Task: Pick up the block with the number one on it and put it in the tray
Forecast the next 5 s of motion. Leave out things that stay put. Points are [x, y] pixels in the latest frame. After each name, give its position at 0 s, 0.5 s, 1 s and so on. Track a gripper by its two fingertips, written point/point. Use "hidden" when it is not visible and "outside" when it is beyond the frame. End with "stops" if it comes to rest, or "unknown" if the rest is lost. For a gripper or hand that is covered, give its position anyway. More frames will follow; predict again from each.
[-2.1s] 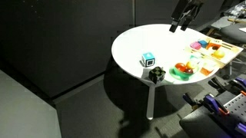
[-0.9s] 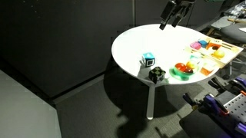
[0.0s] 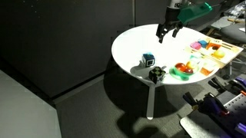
gripper: [174, 37]/[161, 42] [174, 41]/[161, 46] [173, 42]/[161, 47] [173, 45]/[161, 51] [171, 51]/[160, 57] [169, 54]/[158, 61] [165, 61]/[155, 67] [166, 64]/[157, 71] [166, 66]/[157, 74] [166, 68]/[158, 76] [165, 69]/[157, 77]

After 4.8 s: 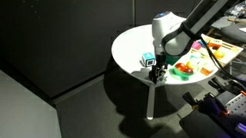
black and white checkered picture block: [157, 75] [157, 75] [157, 74] [157, 72] [154, 69] [152, 63] [153, 57] [158, 51] [167, 47] [177, 43] [189, 38]
gripper: [166, 69]/[157, 76] [165, 69]/[157, 76] [165, 68]/[157, 76] [164, 70]/[158, 75] [160, 69]/[158, 71] [158, 64]/[158, 64] [159, 56]/[159, 56] [164, 49]/[164, 49] [174, 46]/[173, 46] [184, 43]/[184, 43] [196, 38]/[195, 38]

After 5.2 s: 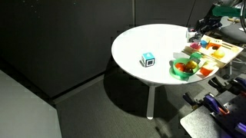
black and white checkered picture block: [194, 36] [206, 32] [214, 30] [214, 31] [213, 46] [211, 45] stops
gripper: [201, 37]/[200, 37] [213, 35]/[213, 35] [222, 31]/[222, 31] [223, 30]/[221, 30] [224, 32]/[214, 28] [217, 30]/[202, 26] [210, 32]/[195, 30] [207, 34]/[191, 34] [207, 34]/[192, 37] [208, 31]/[193, 35] [211, 26]/[196, 31]

